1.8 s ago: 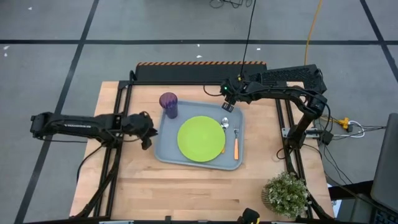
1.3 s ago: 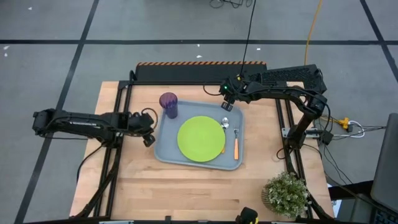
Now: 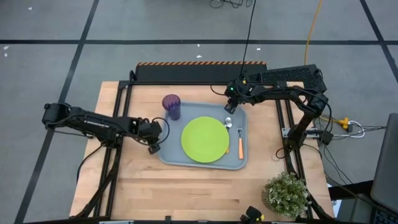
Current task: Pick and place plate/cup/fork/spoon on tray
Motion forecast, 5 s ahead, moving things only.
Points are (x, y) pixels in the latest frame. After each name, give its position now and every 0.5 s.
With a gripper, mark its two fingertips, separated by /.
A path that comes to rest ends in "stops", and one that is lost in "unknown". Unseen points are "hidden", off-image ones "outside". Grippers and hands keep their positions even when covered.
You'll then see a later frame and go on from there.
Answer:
robot's left gripper: (158, 137)/(159, 140) (160, 142)/(161, 144) (160, 145)/(160, 148) (161, 145)/(161, 148) (163, 151)/(163, 153) (158, 138)/(159, 140) (159, 143)/(160, 145) (161, 145)/(162, 147) (163, 151)/(163, 154) (160, 149)/(161, 152) (156, 143)/(157, 145)
robot's right gripper: (229, 100)/(231, 96) (229, 100)/(231, 96) (227, 103)/(230, 99) (228, 104)/(230, 101) (226, 104)/(229, 101) (226, 104)/(229, 100) (226, 104)/(229, 100) (226, 104)/(228, 100) (225, 101)/(228, 97) (238, 97)/(241, 93) (250, 108)/(253, 105)

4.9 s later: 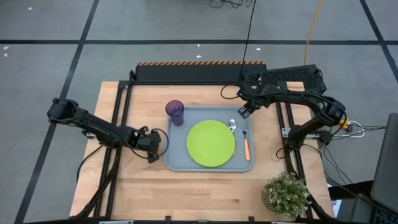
robot's left gripper: (157, 145)/(158, 147) (159, 135)/(160, 138) (160, 126)/(161, 128) (160, 126)/(161, 128) (160, 126)/(161, 129) (160, 127)/(161, 129) (160, 130)/(161, 132) stops
robot's right gripper: (250, 108)/(253, 105) (256, 114)/(259, 111) (258, 125)/(261, 122) (251, 124)/(255, 121) (249, 127)/(252, 125) (252, 126)/(255, 123) (246, 120)/(249, 117) (240, 142)/(242, 137) (231, 147)/(232, 142) stops

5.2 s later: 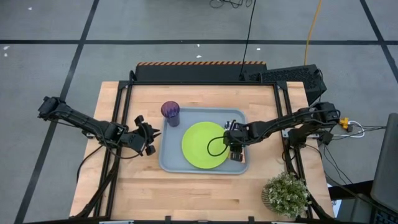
robot's right gripper: (230, 147)/(231, 142) (228, 148)/(229, 143) (223, 145)/(224, 140) (223, 133)/(224, 128) (227, 117)/(228, 112) (227, 116)/(227, 111) (227, 119)/(228, 115) (228, 122)/(228, 117) stops

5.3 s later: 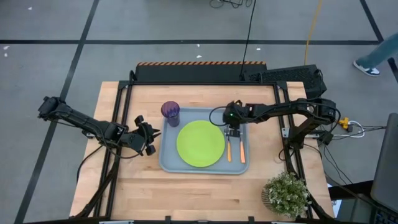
robot's right gripper: (227, 123)/(228, 118) (226, 124)/(226, 119) (228, 126)/(229, 121) (229, 133)/(230, 128) (226, 152)/(227, 147) (228, 155)/(228, 150) (225, 158)/(225, 153) (227, 157)/(228, 152) (226, 151)/(226, 147) (225, 130)/(226, 126) (219, 123)/(220, 118)

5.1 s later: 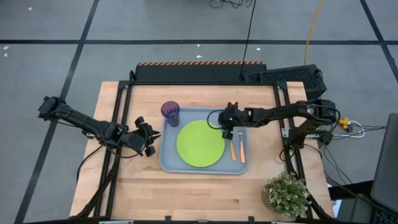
robot's right gripper: (219, 123)/(220, 118) (222, 125)/(222, 120) (225, 124)/(226, 119) (225, 123)/(225, 118) (228, 127)/(228, 122) (231, 134)/(232, 129) (226, 149)/(226, 144) (225, 158)/(225, 153) (220, 166)/(219, 161) (218, 166)/(218, 161) (221, 169)/(221, 164)

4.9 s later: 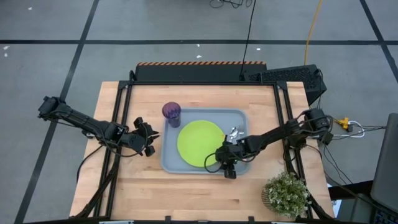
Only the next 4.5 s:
robot's right gripper: (220, 168)/(220, 163) (226, 166)/(226, 161) (236, 145)/(236, 140) (237, 135)/(241, 132) (232, 140)/(236, 139) (230, 141)/(234, 141) (228, 140)/(233, 140) (235, 137)/(240, 136) (236, 130)/(241, 129) (238, 128)/(243, 127)

